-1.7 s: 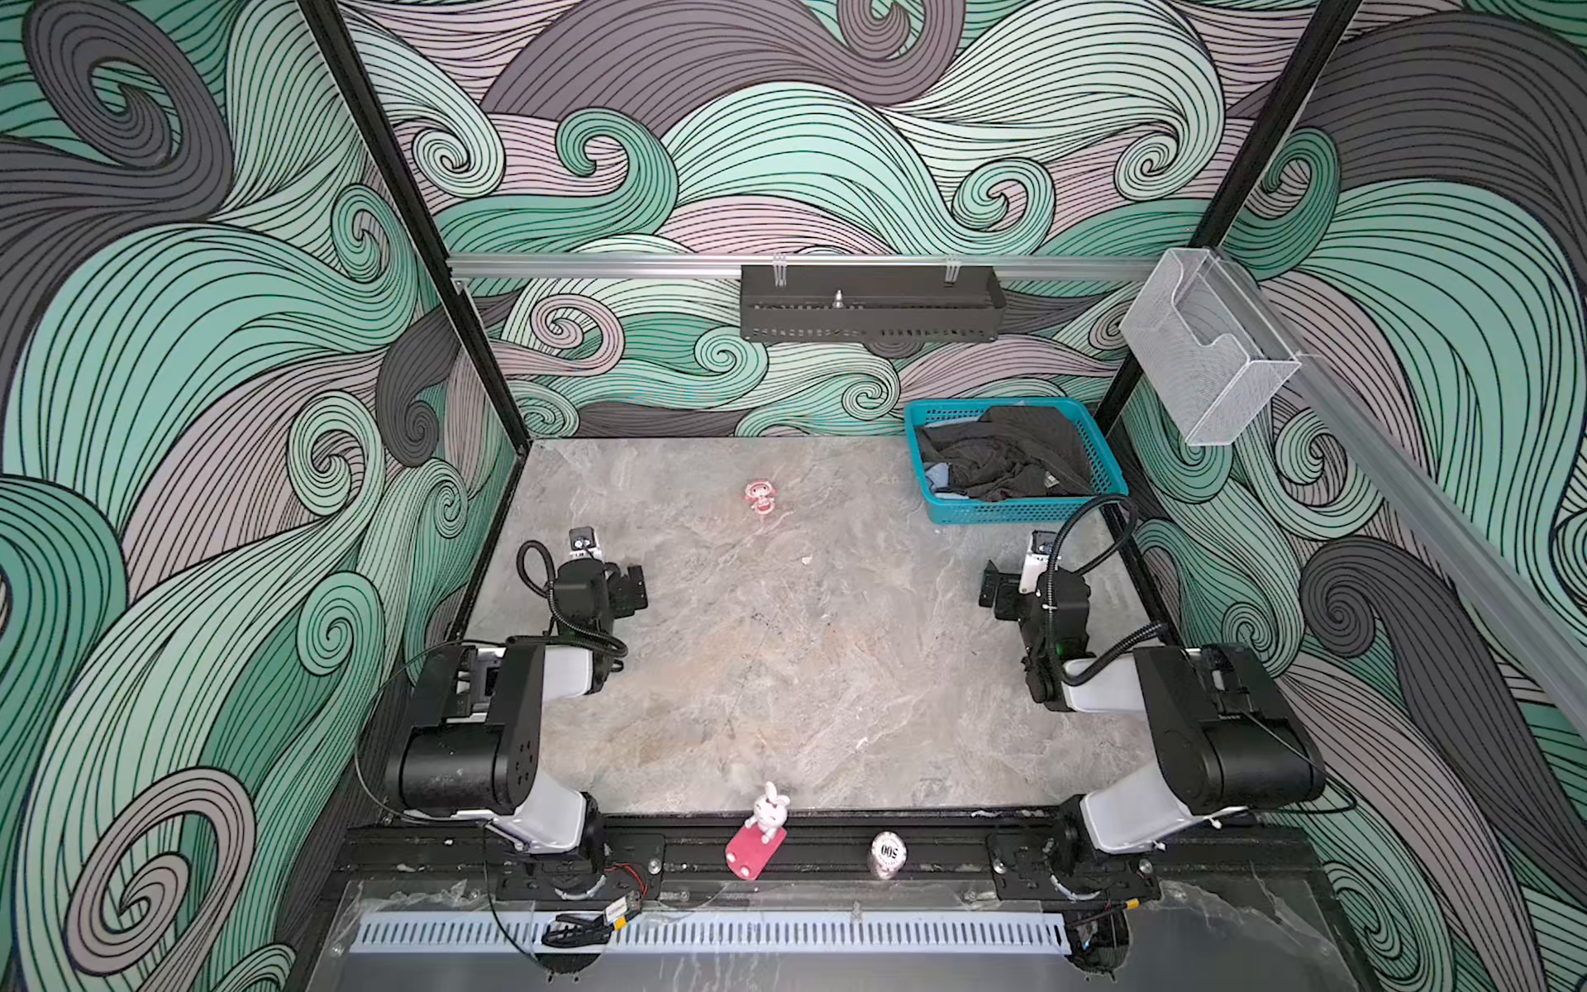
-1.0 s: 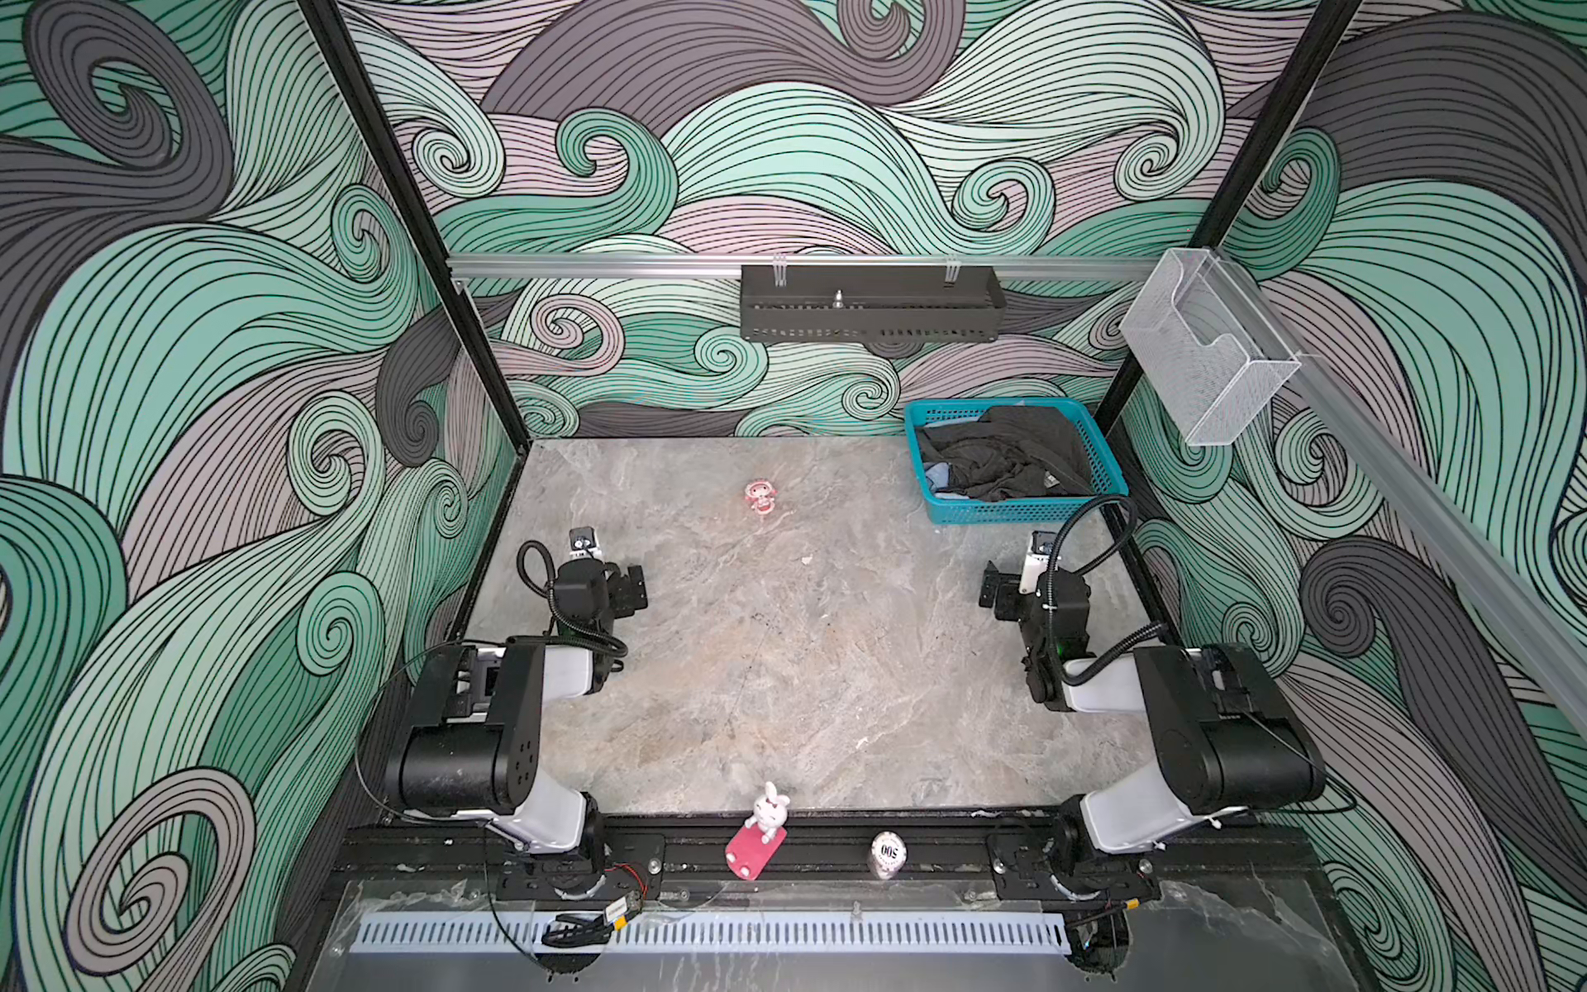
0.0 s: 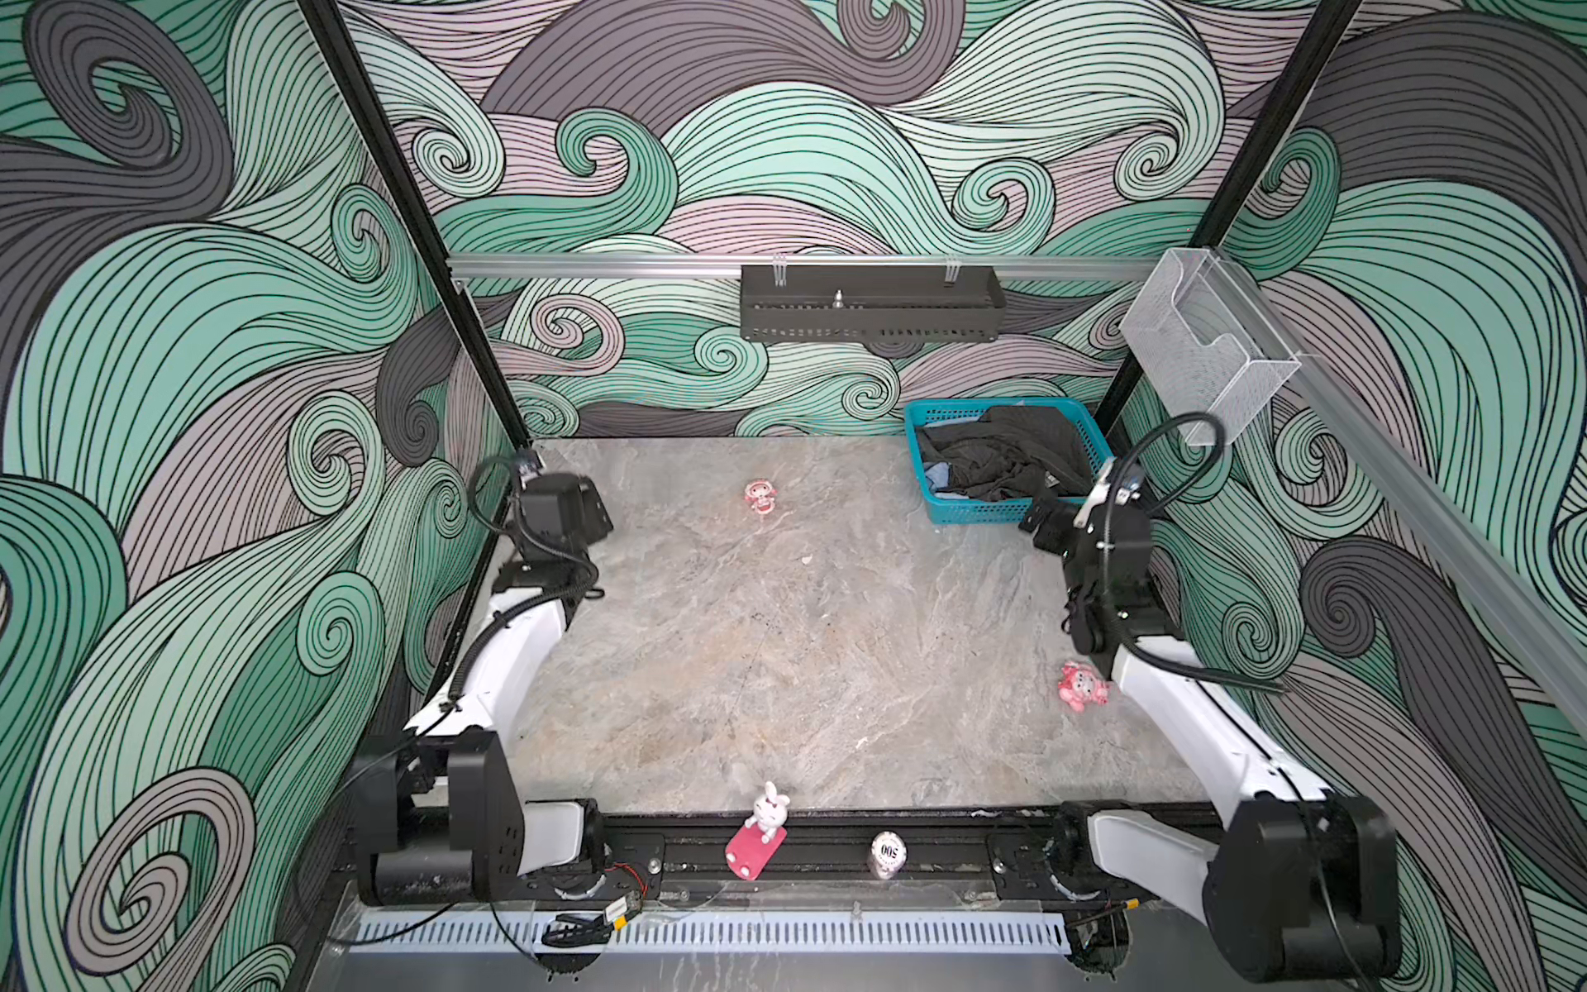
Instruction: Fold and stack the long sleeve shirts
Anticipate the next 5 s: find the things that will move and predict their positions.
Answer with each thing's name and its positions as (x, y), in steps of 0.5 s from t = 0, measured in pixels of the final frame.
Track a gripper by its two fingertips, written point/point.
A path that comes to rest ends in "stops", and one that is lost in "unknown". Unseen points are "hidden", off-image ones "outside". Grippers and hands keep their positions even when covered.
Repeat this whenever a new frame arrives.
dark pinstriped shirt: (1007, 451) (1007, 451) (1007, 451) (1007, 451) (1007, 446) (1000, 431) (958, 467) (890, 582) (848, 662) stops
left gripper: (603, 533)/(598, 508) (653, 528)/(648, 501) (704, 524)/(699, 493) (734, 522)/(729, 490) (730, 522)/(725, 490) (720, 524)/(715, 492) (699, 536)/(695, 503) (684, 558)/(682, 524) (685, 584)/(683, 550) (752, 628)/(750, 595) (758, 618)/(756, 595)
right gripper: (1034, 506)/(1027, 531) (1031, 484)/(1030, 509) (1028, 462)/(1034, 487) (1028, 449)/(1035, 467) (1028, 404)/(1031, 417) (1019, 338)/(1021, 350) (978, 293)/(980, 306) (907, 380)/(909, 392) (854, 555)/(856, 575) (923, 560)/(923, 593) (917, 558)/(921, 590)

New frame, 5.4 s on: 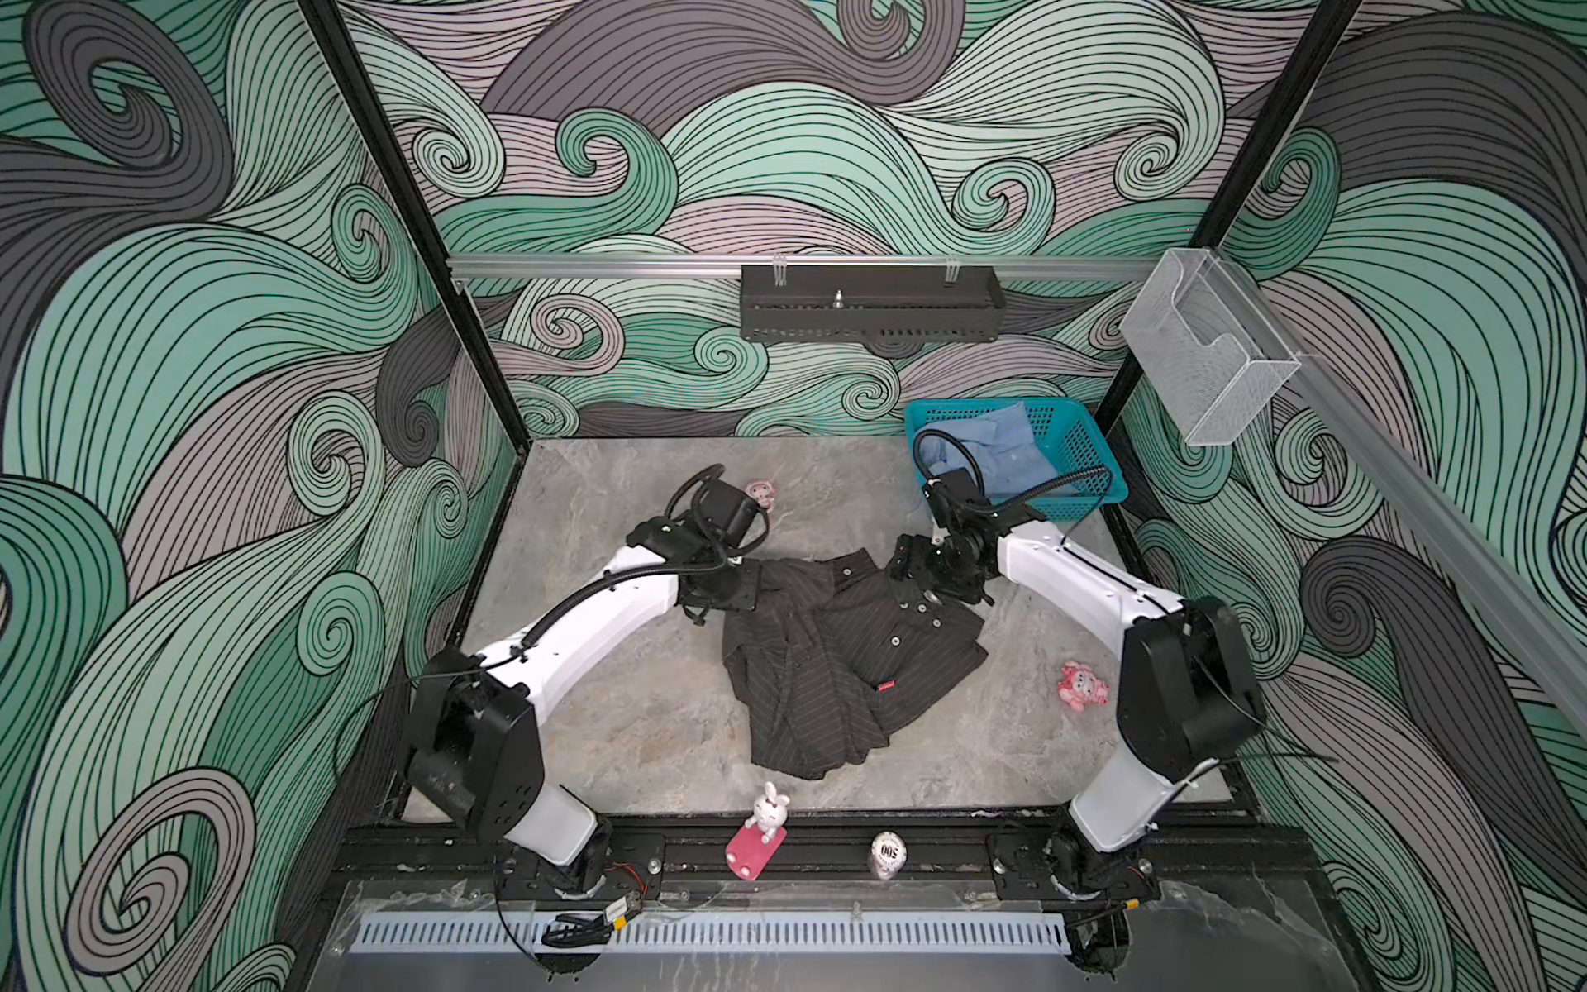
dark pinstriped shirt: (843, 655) (813, 645) (771, 605) (787, 600) (803, 594) (816, 590) (816, 590) (815, 589) (808, 559) (792, 489) (808, 613)
left gripper: (746, 598)/(746, 585) (687, 588)/(689, 575) (642, 513)/(645, 503) (636, 542)/(639, 532) (630, 570)/(634, 560) (625, 594)/(631, 581) (623, 600)/(637, 569) (622, 594)/(640, 557) (611, 523)/(618, 515) (570, 450)/(575, 440) (595, 642)/(600, 632)
right gripper: (898, 553)/(905, 585) (863, 556)/(870, 565) (885, 521)/(893, 528) (923, 556)/(929, 565) (961, 592)/(965, 603) (992, 619)/(994, 632) (990, 616)/(993, 628) (988, 607)/(990, 620) (986, 557)/(988, 569) (1004, 476)/(1004, 488) (1014, 647)/(1014, 660)

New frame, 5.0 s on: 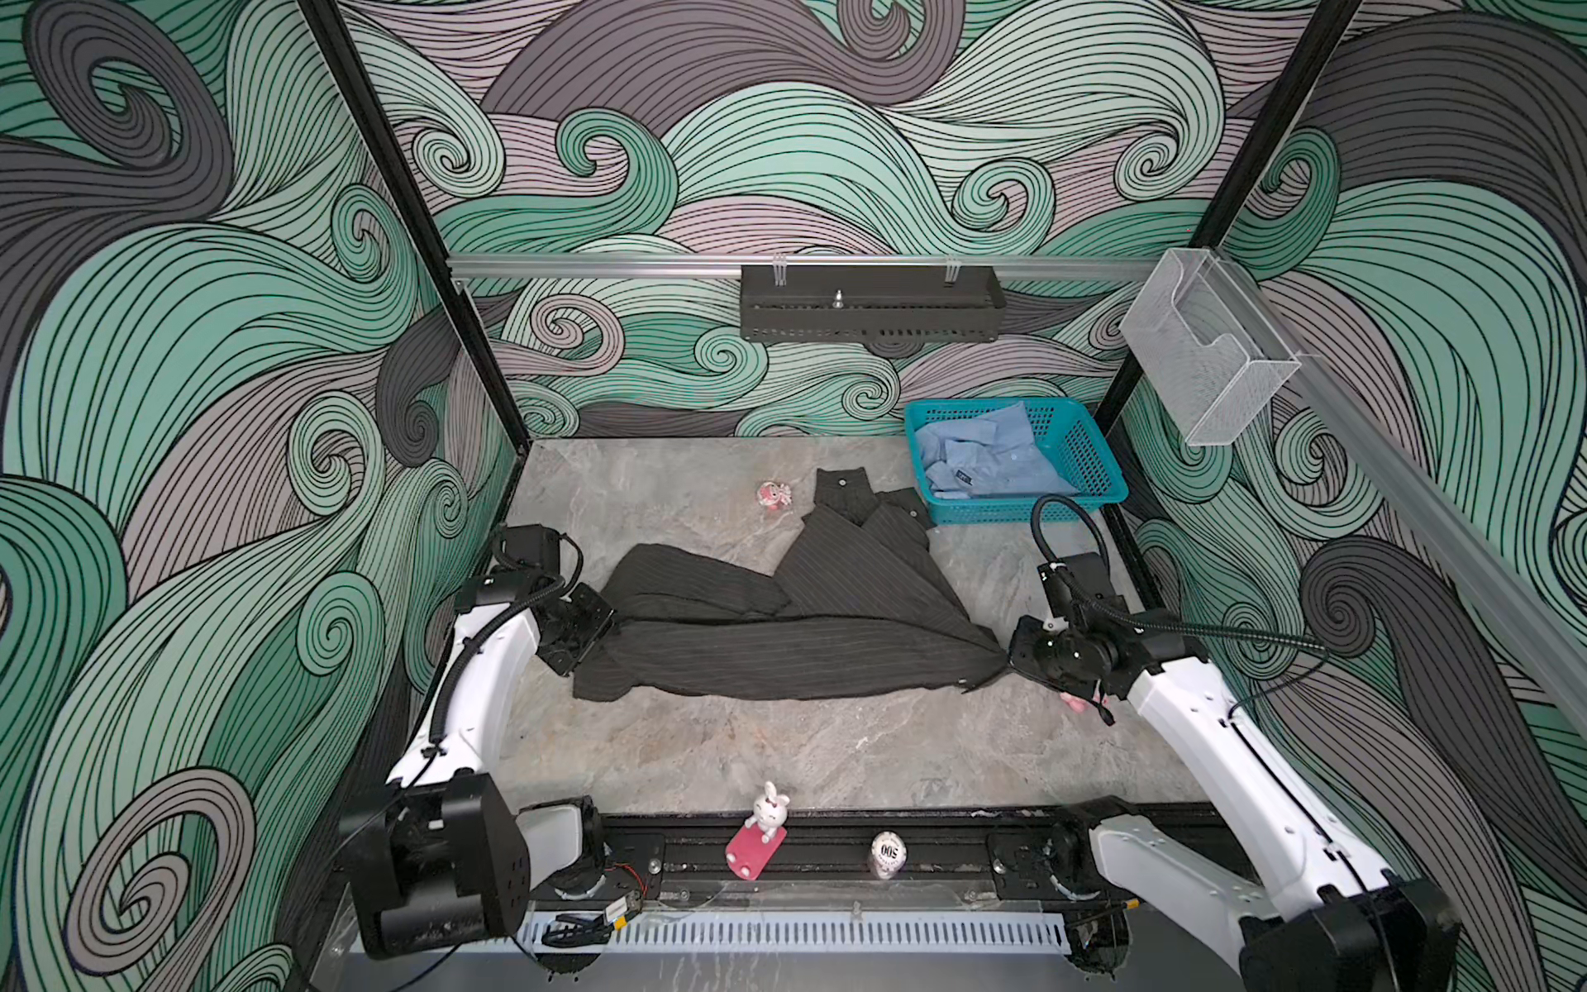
dark pinstriped shirt: (808, 613) (806, 622) (806, 622) (806, 622) (808, 611) (805, 610) (803, 642) (803, 637) (799, 625) (794, 571) (795, 558)
left gripper: (595, 642)/(600, 632) (601, 641)/(612, 620) (598, 618)/(623, 580) (598, 618)/(625, 578) (599, 614)/(625, 577) (603, 608)/(626, 575) (601, 614)/(627, 581) (613, 612)/(634, 587) (635, 602)/(645, 590) (640, 547)/(647, 537) (612, 515)/(619, 505)
right gripper: (1014, 647)/(1014, 660) (956, 604)/(960, 623) (836, 506)/(846, 537) (809, 501)/(818, 521) (830, 485)/(836, 494) (862, 537)/(869, 547) (892, 639)/(904, 659) (894, 618)/(908, 637) (870, 597)/(883, 604) (858, 537)/(870, 542) (835, 510)/(842, 520)

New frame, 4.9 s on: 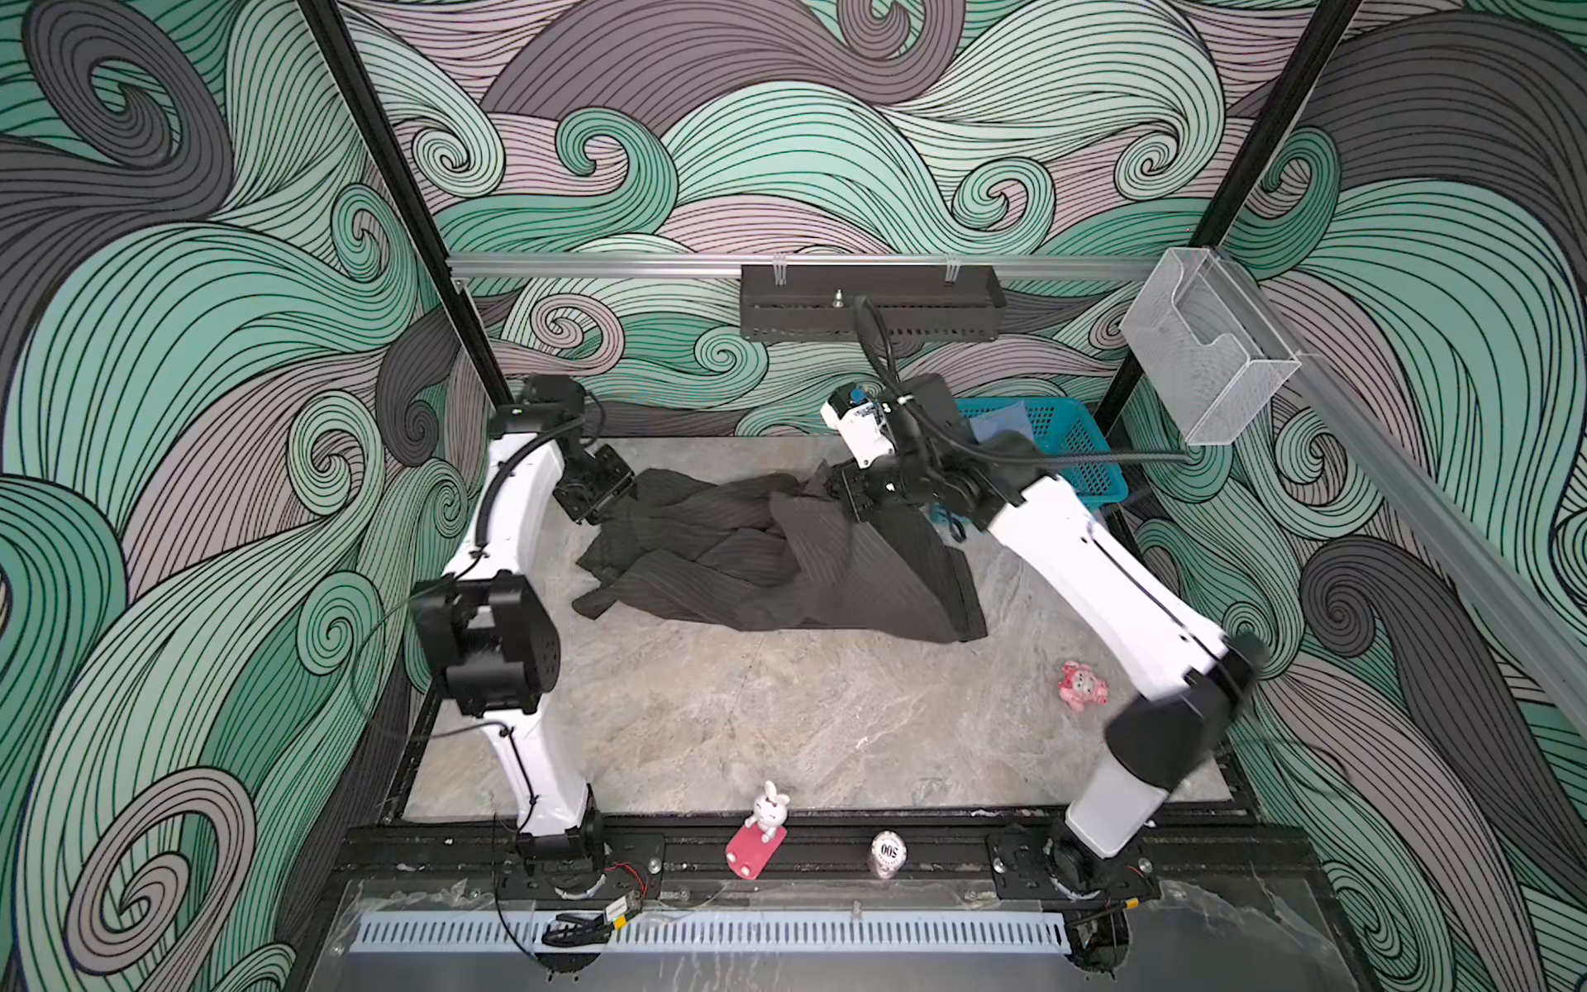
dark pinstriped shirt: (793, 553) (806, 588) (813, 610) (811, 610) (804, 611) (796, 614) (796, 617) (796, 618) (796, 618) (800, 619) (813, 626)
left gripper: (615, 503)/(622, 494) (590, 590)/(598, 580) (595, 593)/(603, 583) (598, 584)/(615, 561) (591, 600)/(602, 585) (571, 659)/(582, 642) (590, 657)/(615, 620) (601, 668)/(631, 628) (601, 656)/(623, 630) (597, 656)/(612, 640) (588, 699)/(603, 677)
right gripper: (831, 484)/(838, 494) (865, 687)/(870, 697) (880, 737)/(910, 759) (891, 628)/(910, 656) (902, 578)/(919, 602) (912, 602)/(942, 621) (921, 607)/(951, 624) (923, 608)/(952, 625) (925, 610)/(955, 626) (932, 613)/(962, 628) (950, 613)/(980, 631)

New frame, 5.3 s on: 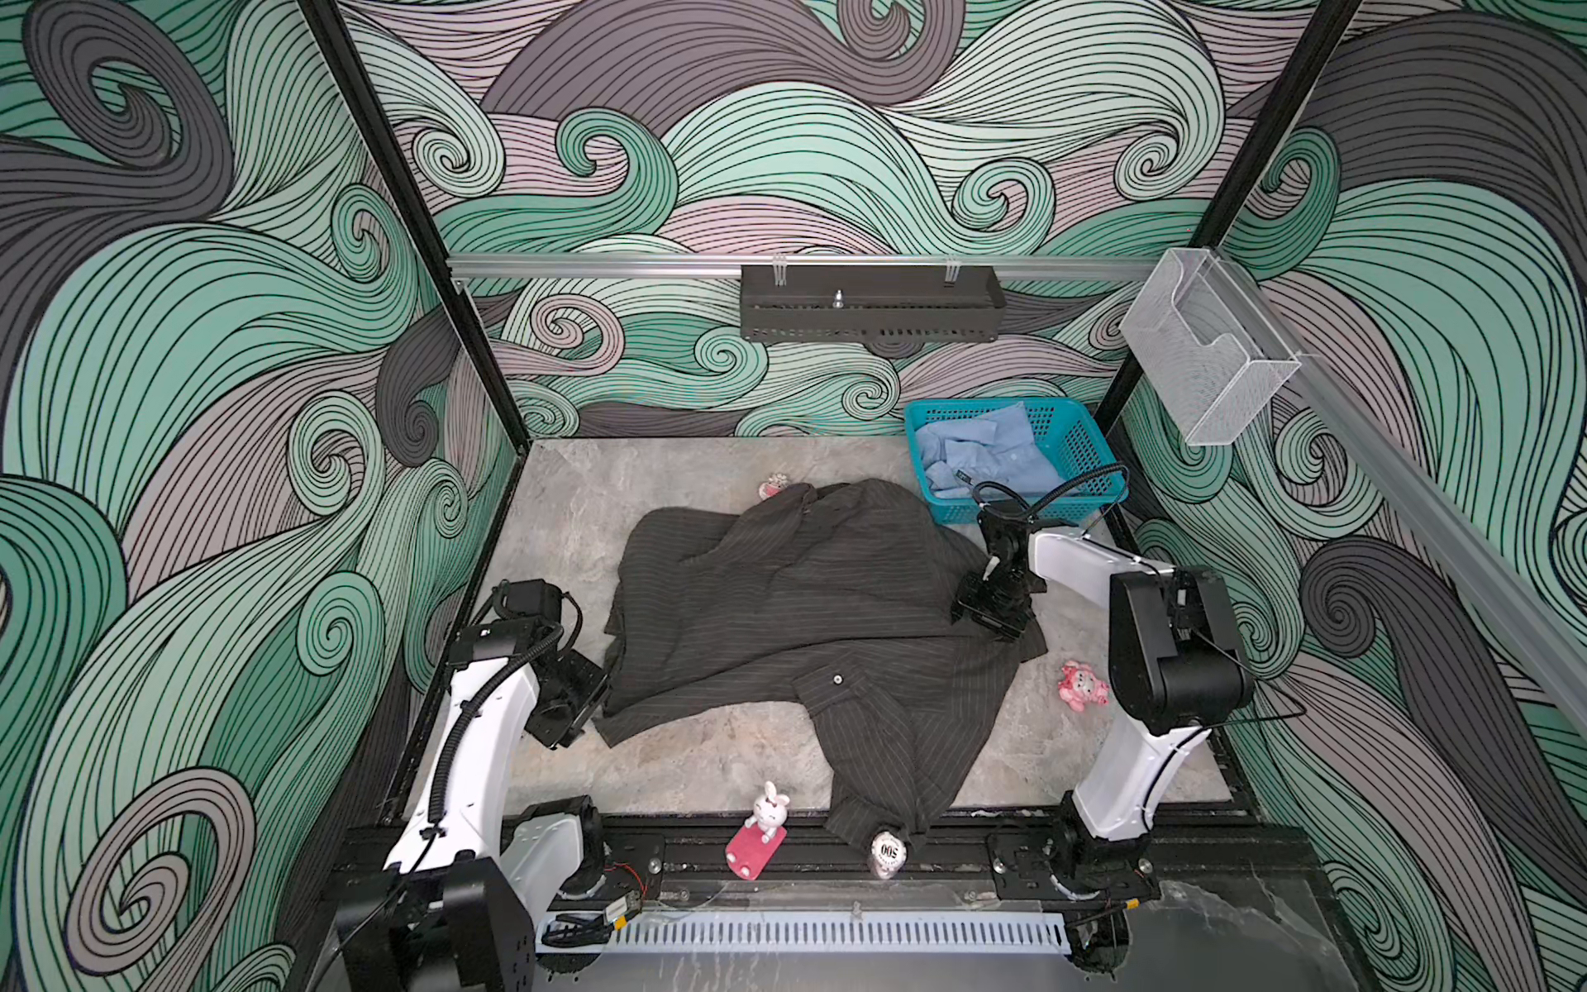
dark pinstriped shirt: (821, 630) (821, 630) (821, 630) (801, 616) stops
left gripper: (583, 722)/(598, 697) (588, 655)/(615, 613) (625, 632)/(650, 605) (611, 601)/(626, 582) (598, 586)/(607, 571) (598, 619)/(614, 597) (651, 575)/(673, 554) (704, 531)/(731, 511) (711, 540)/(726, 530) (716, 502)/(726, 494) (707, 355)/(714, 350)
right gripper: (960, 613)/(989, 632) (950, 598)/(984, 622) (942, 618)/(977, 635) (924, 591)/(958, 605) (916, 580)/(949, 590) (942, 615)/(974, 628) stops

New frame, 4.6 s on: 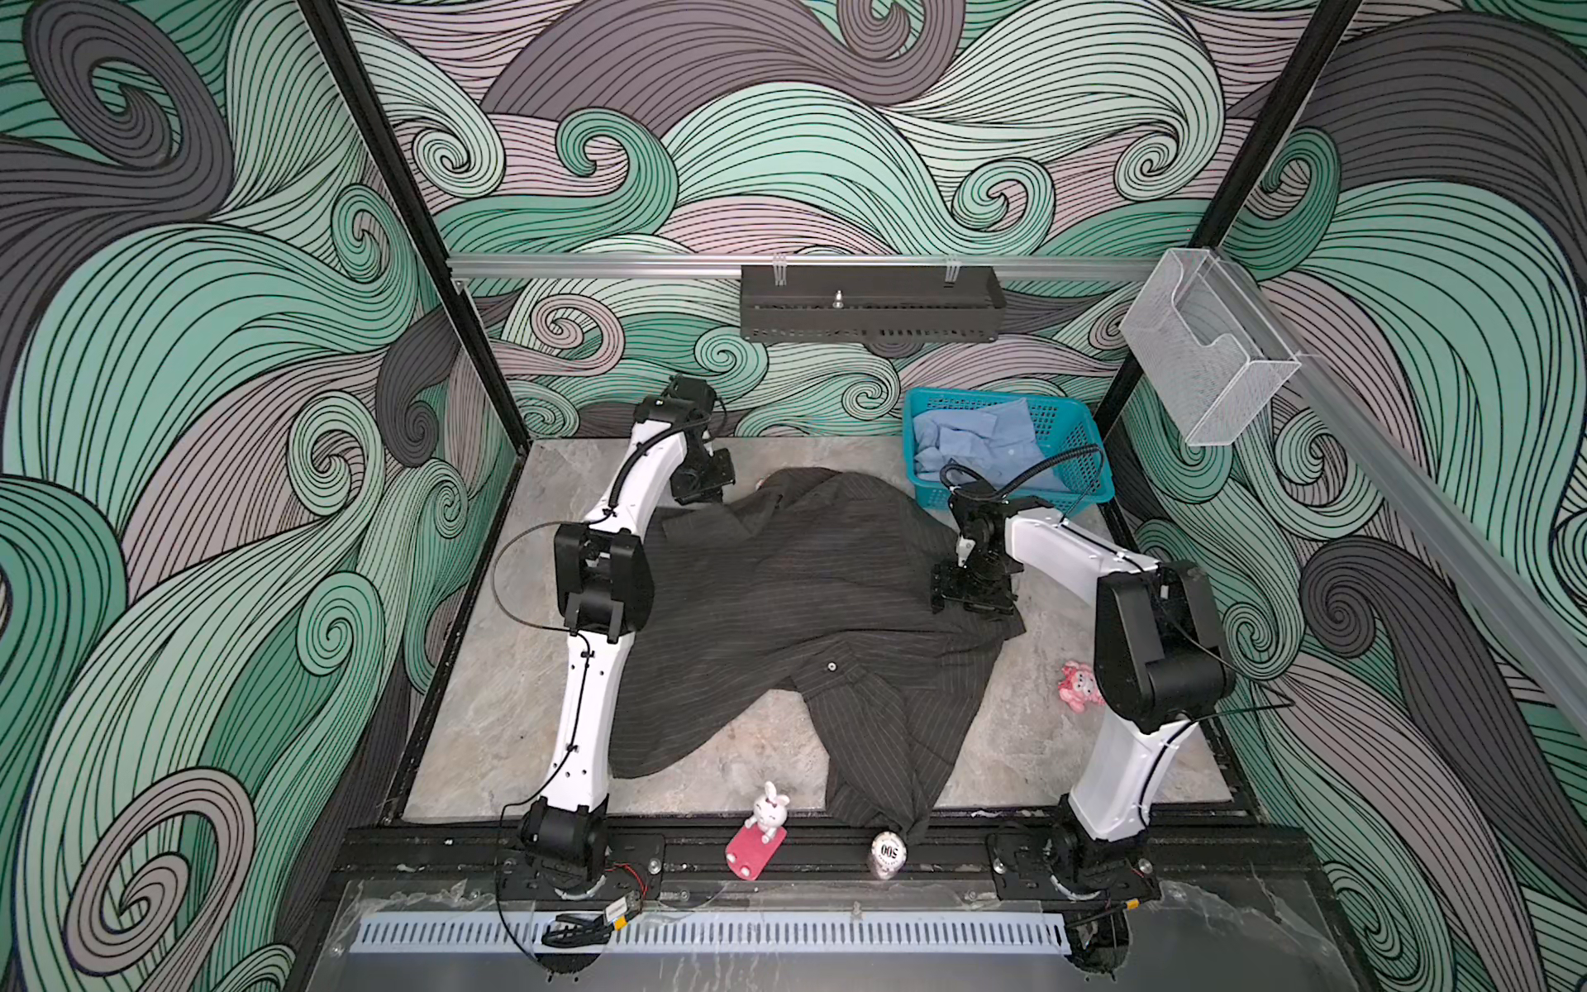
left gripper: (717, 491)/(727, 484) (703, 366)/(712, 359) (685, 421)/(699, 408) (659, 498)/(680, 481) (627, 585)/(660, 565) (617, 574)/(649, 555) (613, 610)/(648, 588) (612, 679)/(653, 653) (598, 667)/(642, 640) (610, 575)/(645, 551) (612, 620)/(650, 598)
right gripper: (935, 600)/(969, 613) (935, 604)/(969, 617) (935, 595)/(969, 612) (937, 603)/(972, 619) (940, 618)/(975, 632) (935, 597)/(970, 615) (931, 610)/(968, 630) (935, 658)/(975, 678) (940, 655)/(982, 677) (908, 565)/(947, 580) (940, 590)/(977, 610)

